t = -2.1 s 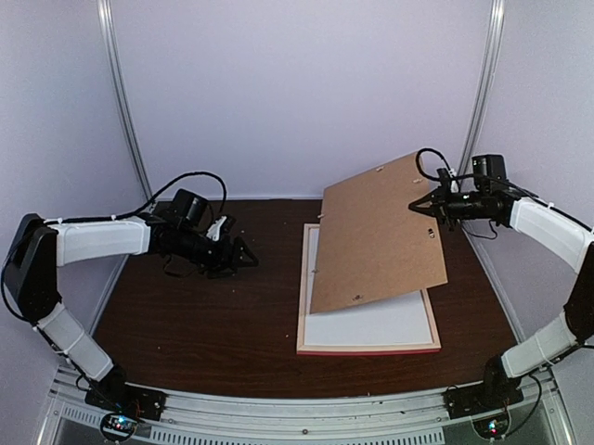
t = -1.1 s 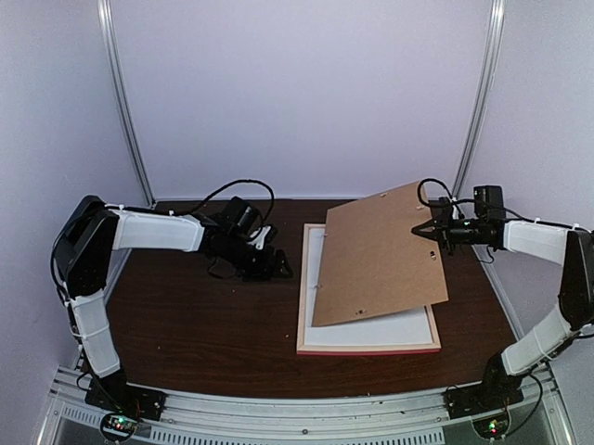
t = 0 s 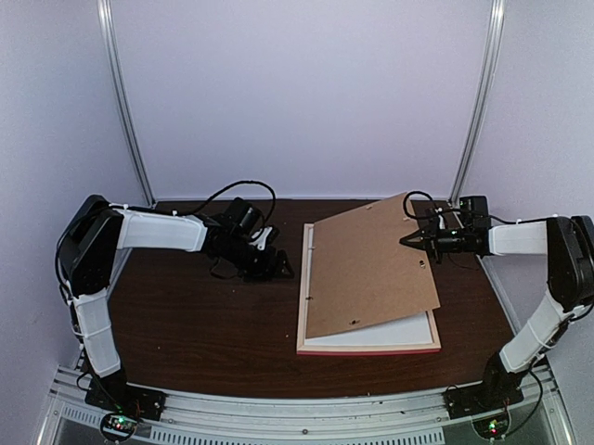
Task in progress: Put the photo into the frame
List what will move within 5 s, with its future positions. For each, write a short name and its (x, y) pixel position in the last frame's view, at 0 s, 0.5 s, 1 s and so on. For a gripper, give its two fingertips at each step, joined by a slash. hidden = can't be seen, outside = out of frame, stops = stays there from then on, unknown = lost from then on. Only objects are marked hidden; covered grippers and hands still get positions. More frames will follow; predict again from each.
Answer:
robot's left gripper: (272, 279)/(293, 276) (272, 279)/(293, 276) (272, 280)/(293, 276) (272, 280)/(293, 277) (272, 281)/(293, 277) (273, 280)/(294, 277) (283, 279)/(305, 280) (280, 292)/(304, 299) (277, 295)/(301, 302) (280, 287)/(304, 295) (279, 287)/(303, 294)

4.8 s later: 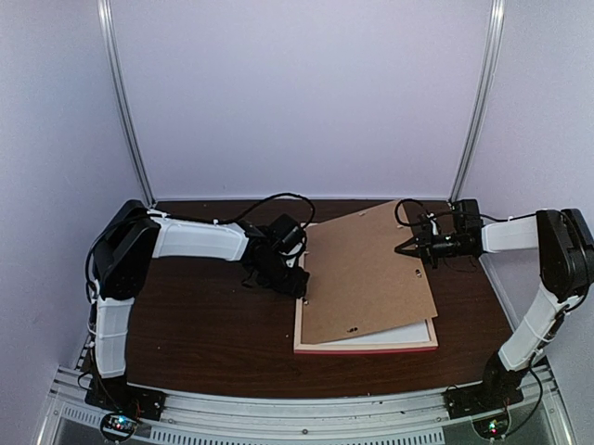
robot's left gripper: (280, 286)/(304, 293) (277, 290)/(301, 297) (280, 294)/(304, 301) (277, 301)/(303, 308) (275, 292)/(301, 299) (277, 289)/(302, 296) (275, 290)/(301, 297) (273, 298)/(299, 304) (275, 300)/(301, 306) (276, 296)/(302, 303) (276, 285)/(302, 293)
robot's right gripper: (395, 251)/(396, 251) (395, 251)/(396, 252) (395, 251)/(396, 252) (395, 251)/(396, 252) (395, 251)/(396, 252) (395, 253)/(396, 255) (395, 264)/(398, 269) stops

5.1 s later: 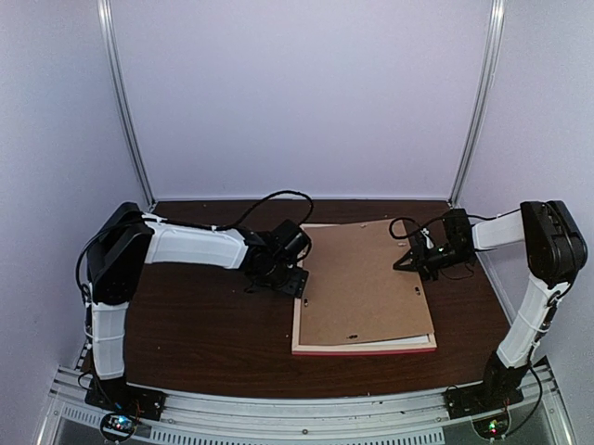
robot's left gripper: (275, 280)/(300, 288) (274, 249)/(299, 255) (283, 237)/(305, 243) (282, 240)/(304, 247) (282, 245)/(304, 251) (281, 250)/(303, 254) (279, 255)/(302, 257) (279, 263)/(301, 264) (271, 271)/(295, 272) (268, 266)/(292, 267) (266, 269)/(290, 271)

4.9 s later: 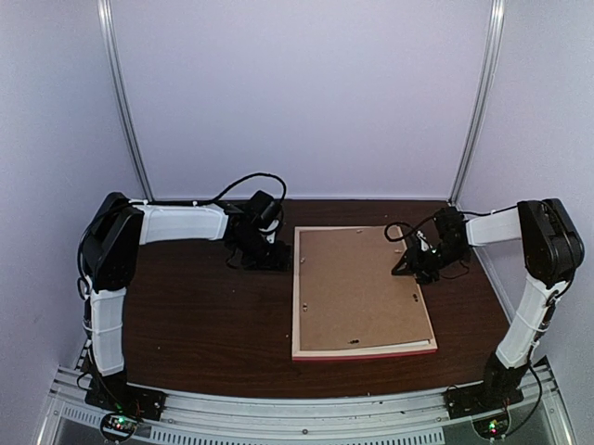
brown backing board: (358, 288) (357, 289) (358, 290) (358, 290) (357, 290) (345, 293) (324, 304) (314, 304) stops
wooden picture frame: (357, 292) (357, 292) (358, 292) (358, 292) (357, 292) (345, 295) (324, 306) (314, 306) stops
robot's left gripper: (266, 268)/(290, 269) (264, 272)/(289, 273) (268, 273)/(292, 274) (277, 277)/(302, 277) (280, 279)/(306, 279) (265, 277)/(293, 279) (234, 263)/(264, 267) (232, 269)/(260, 278) (234, 270)/(257, 279) (240, 271)/(254, 276) (243, 273)/(252, 275)
robot's right gripper: (392, 272)/(403, 280) (393, 271)/(408, 279) (400, 267)/(418, 273) (405, 268)/(423, 273) (408, 278)/(417, 281) (402, 283)/(408, 284) (382, 294)/(387, 294) (371, 293)/(376, 293) stops

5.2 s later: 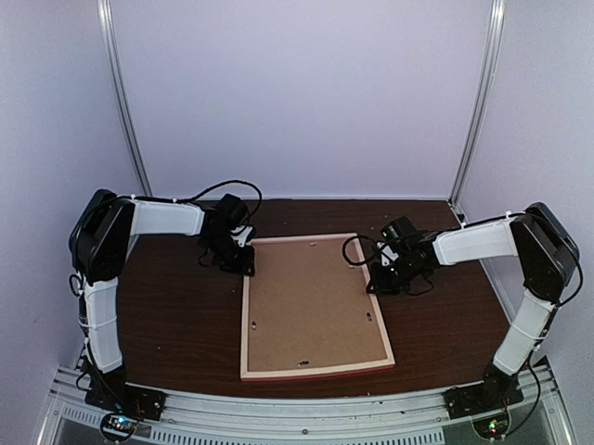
robot's left gripper: (242, 273)/(253, 274) (241, 272)/(254, 274) (243, 272)/(252, 274) (240, 272)/(254, 275) (233, 276)/(256, 280) (231, 305)/(257, 316) (230, 312)/(255, 321) (235, 316)/(258, 324) (237, 320)/(252, 324) (236, 322)/(251, 326) (235, 324)/(251, 328)

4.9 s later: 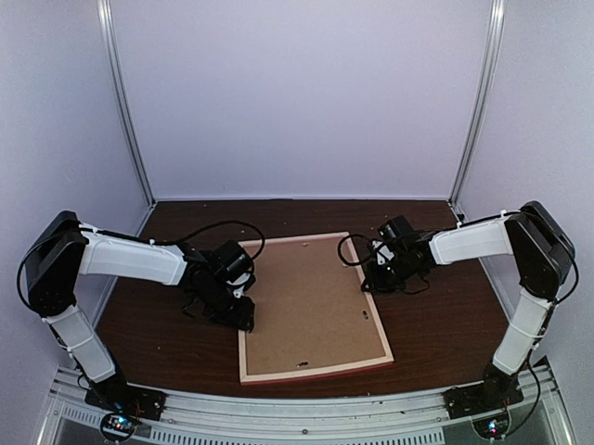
robot's left gripper: (235, 324)/(251, 328) (235, 328)/(250, 332) (224, 328)/(246, 335) (226, 331)/(246, 337) (224, 322)/(245, 330) (230, 318)/(251, 326) (236, 323)/(257, 330) (236, 331)/(256, 338) (236, 335)/(250, 340) (237, 338)/(248, 341) (236, 338)/(255, 341)

